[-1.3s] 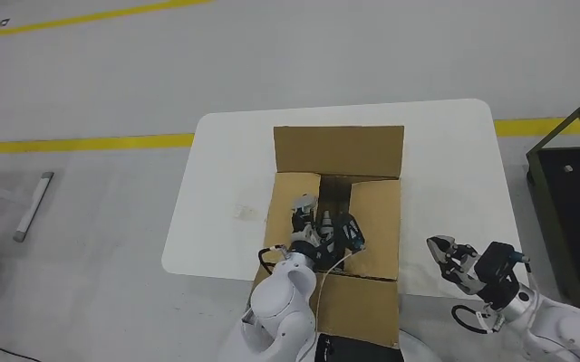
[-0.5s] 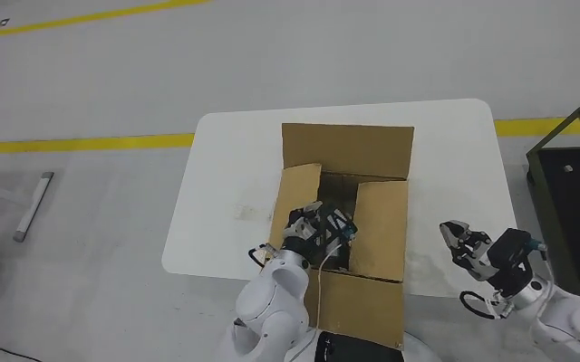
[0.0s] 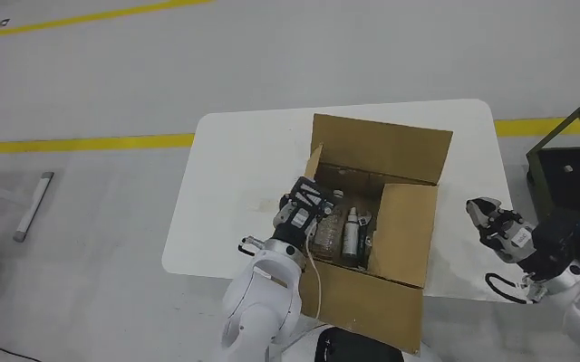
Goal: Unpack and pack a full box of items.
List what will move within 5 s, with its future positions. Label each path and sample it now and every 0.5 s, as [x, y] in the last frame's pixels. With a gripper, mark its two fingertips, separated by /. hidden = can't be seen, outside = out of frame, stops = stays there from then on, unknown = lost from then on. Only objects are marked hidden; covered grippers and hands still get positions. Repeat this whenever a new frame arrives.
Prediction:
brown cardboard box: [364, 227] [362, 227] [359, 227] [357, 226] [357, 226] [354, 226] [347, 223] [340, 221] stops
clear plastic bottle: [330, 224] [331, 224] [332, 224] [333, 224] [333, 224] [330, 224] [325, 224] hidden hidden hidden [316, 223]
robot's left gripper: [311, 183]/[312, 184] [272, 158]/[313, 193] [242, 149]/[272, 189] [243, 161]/[268, 199] [244, 166]/[271, 203] [238, 158]/[280, 194] [263, 159]/[315, 199] [326, 184]/[386, 236] [339, 191]/[398, 232] [339, 197]/[396, 222] [336, 208]/[382, 207]
robot's right gripper: [464, 201]/[465, 201] [431, 205]/[431, 204] [417, 210]/[417, 210] [422, 212]/[422, 211] [461, 201]/[461, 201] [442, 209]/[442, 209] [411, 198]/[411, 198] [417, 185]/[417, 184] [467, 205]/[467, 205] [478, 212]/[479, 212] [461, 220]/[462, 220]

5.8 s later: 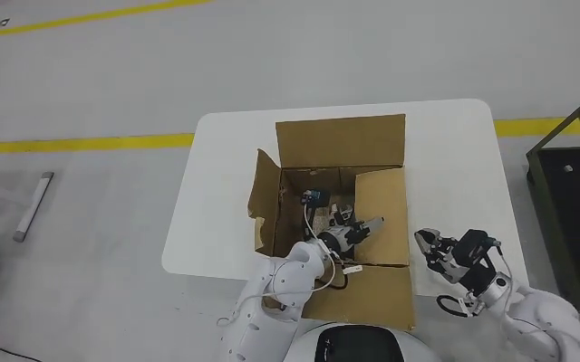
robot's left gripper: [339, 219]/[384, 220] [348, 218]/[393, 220] [358, 210]/[405, 211] [393, 198]/[447, 212] [431, 210]/[496, 240] [423, 216]/[486, 248] [414, 219]/[478, 251] [397, 205]/[460, 237] [290, 169]/[353, 195] [256, 179]/[315, 198] [242, 186]/[298, 202]
robot's right gripper: [413, 234]/[413, 233] [404, 234]/[404, 234] [401, 232]/[401, 231] [439, 219]/[473, 200] [458, 215]/[506, 197] [514, 190]/[539, 186] [460, 190]/[469, 187] [445, 193]/[445, 193] [451, 193]/[451, 193] [451, 196]/[451, 196] [450, 199]/[451, 199]

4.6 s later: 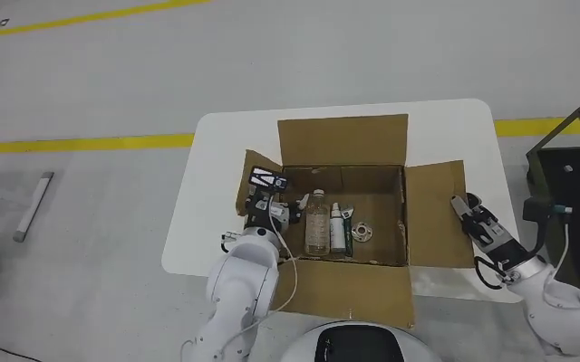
robot's left gripper: [252, 180]/[310, 198] [242, 187]/[298, 205] [242, 191]/[297, 208] [301, 180]/[358, 215] [336, 196]/[388, 238] [330, 194]/[383, 232] [300, 202]/[349, 226] [297, 200]/[345, 223] [303, 209]/[354, 223] [287, 216]/[336, 217] [295, 219]/[327, 221]

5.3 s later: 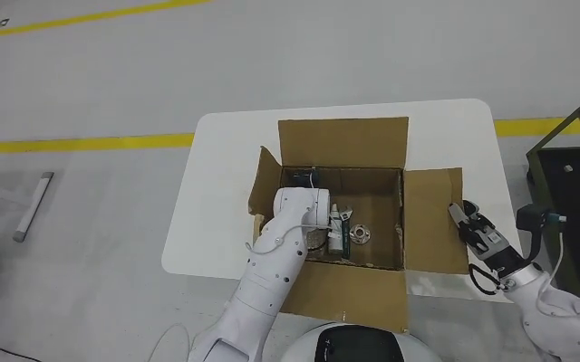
brown cardboard box: [347, 221] [347, 221] [354, 216] [366, 207] [367, 203] [363, 203] [366, 204] stops
clear plastic bottle: [315, 224] [315, 224] [320, 216] [322, 200] [301, 185] [267, 180] [229, 176] [224, 200] [225, 222] [246, 233] hidden
white spray bottle: [335, 230] [335, 230] [341, 227] [352, 221] stops
robot's left gripper: [290, 221]/[330, 224] [292, 226]/[328, 229] [302, 221]/[325, 223] [317, 200]/[343, 204] [280, 181]/[307, 183] [255, 180]/[282, 178] [219, 177]/[246, 171] [202, 189]/[228, 183] [215, 223]/[240, 222] [231, 240]/[255, 242] [228, 241]/[273, 244]
robot's right gripper: [448, 204]/[449, 204] [447, 203]/[448, 203] [457, 195]/[457, 194] [470, 181]/[470, 180] [474, 180]/[475, 179] [474, 181]/[474, 181] [476, 185]/[477, 185] [474, 185]/[476, 185] [477, 186]/[514, 178] [485, 186]/[523, 179] [499, 175]/[538, 168]

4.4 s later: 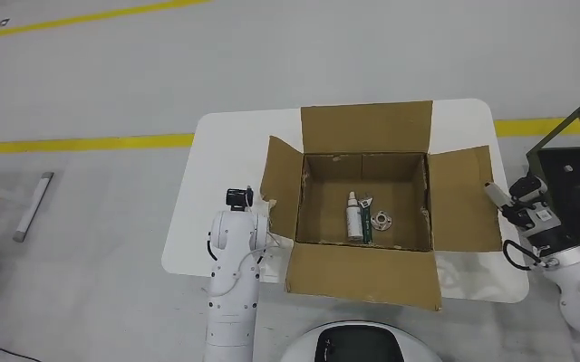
robot's left gripper: [229, 238]/[253, 240] [231, 242]/[270, 245] [219, 236]/[269, 232] [220, 233]/[269, 221] stops
robot's right gripper: [484, 187]/[522, 180] [490, 182]/[528, 175] [486, 158]/[526, 134] [391, 175]/[391, 174] [395, 168]/[396, 168] [362, 159]/[362, 159] [359, 162]/[360, 162] [351, 188]/[352, 188] [352, 190]/[353, 190] [353, 204]/[366, 201] [345, 210]/[368, 206]

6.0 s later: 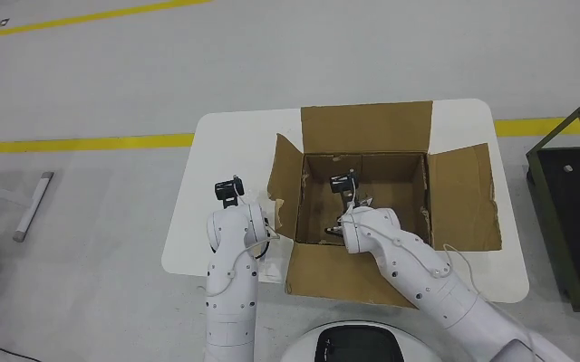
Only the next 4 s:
white spray bottle: hidden [347, 205] [360, 191] [398, 158] [509, 175] hidden hidden [483, 262] [482, 262]
robot's right gripper: [344, 217]/[360, 214] [334, 195]/[345, 196] [344, 195]/[350, 196] [351, 179]/[356, 181] [555, 138]/[565, 141] [516, 230]/[532, 230] [476, 248]/[491, 247] [465, 251]/[498, 249] [560, 170]/outside

